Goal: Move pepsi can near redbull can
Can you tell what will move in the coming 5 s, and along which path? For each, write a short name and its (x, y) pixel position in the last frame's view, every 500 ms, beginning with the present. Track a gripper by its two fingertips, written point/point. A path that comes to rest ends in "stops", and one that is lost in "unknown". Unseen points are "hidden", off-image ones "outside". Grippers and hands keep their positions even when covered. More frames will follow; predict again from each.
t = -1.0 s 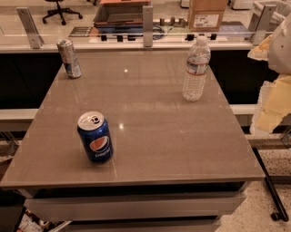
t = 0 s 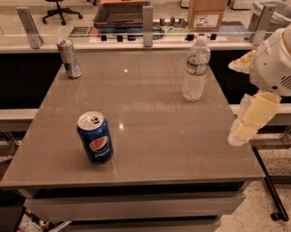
robot gripper: (229, 66)/(233, 142) (211, 77)/(211, 150) (187, 87)/(185, 156) (161, 97)/(158, 165) (142, 101)/(138, 172) (126, 102)/(121, 174) (113, 100)/(104, 172) (100, 105)/(90, 165) (88, 118)/(82, 151) (86, 120)/(80, 149) (85, 121)/(79, 149)

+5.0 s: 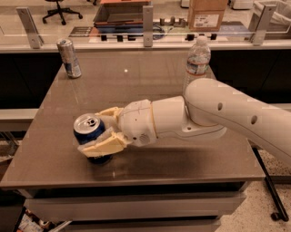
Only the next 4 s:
blue pepsi can: (93, 139) (91, 120) (87, 104) (85, 88) (91, 77) (97, 71) (98, 72) (97, 69) (97, 68)
robot gripper: (85, 121)/(79, 149) (84, 103)/(76, 127) (83, 87)/(71, 107) (84, 74)/(69, 88) (92, 64)/(75, 76) (98, 59)/(82, 70) (100, 61)/(84, 72) (99, 58)/(83, 68) (100, 56)/(84, 67)

